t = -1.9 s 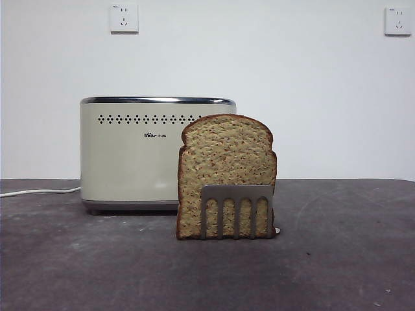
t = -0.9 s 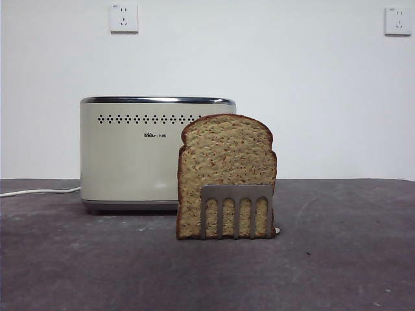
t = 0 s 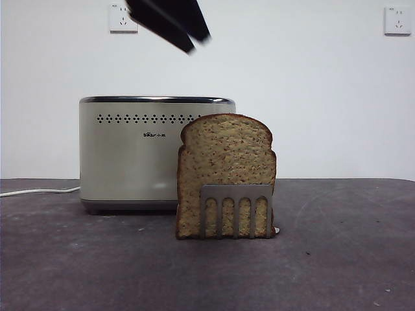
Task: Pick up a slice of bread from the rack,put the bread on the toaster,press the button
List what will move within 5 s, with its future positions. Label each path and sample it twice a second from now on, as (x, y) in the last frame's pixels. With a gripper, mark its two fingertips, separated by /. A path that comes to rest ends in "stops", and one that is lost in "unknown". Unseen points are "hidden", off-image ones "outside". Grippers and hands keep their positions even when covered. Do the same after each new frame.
slice of bread: (226, 178) (226, 178) (227, 173) (210, 78) (168, 25) (152, 53) (157, 79) (152, 108) (150, 113) (150, 113) (151, 127)
gray toaster lever: hidden hidden hidden (243, 133) (243, 133) (243, 133) (243, 133) (244, 135) (244, 135) (244, 135) (244, 151)
left gripper: (206, 40)/(191, 51) (238, 139)/(227, 133) (233, 135)/(229, 132) outside (148, 3)/(147, 1) (153, 23)/(151, 21) (159, 53)/(157, 52) (163, 64)/(159, 62) outside outside outside
right gripper: outside outside outside outside outside outside outside (346, 21)/(344, 17) (284, 69)/(282, 66) (249, 109)/(248, 106) (242, 140)/(241, 137)

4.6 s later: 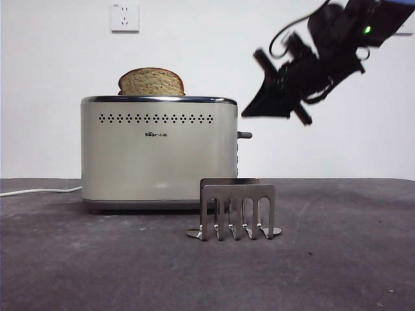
slice of bread: (150, 113) (151, 131) (151, 138) (152, 121) (152, 111) stops
gray toaster lever: (244, 135) (244, 155) (244, 163) (244, 144) (244, 133) stops
right gripper: (243, 117)/(242, 114) (242, 146)/(241, 144) (242, 158)/(241, 155) (256, 98)/(254, 95) outside outside outside outside outside outside outside

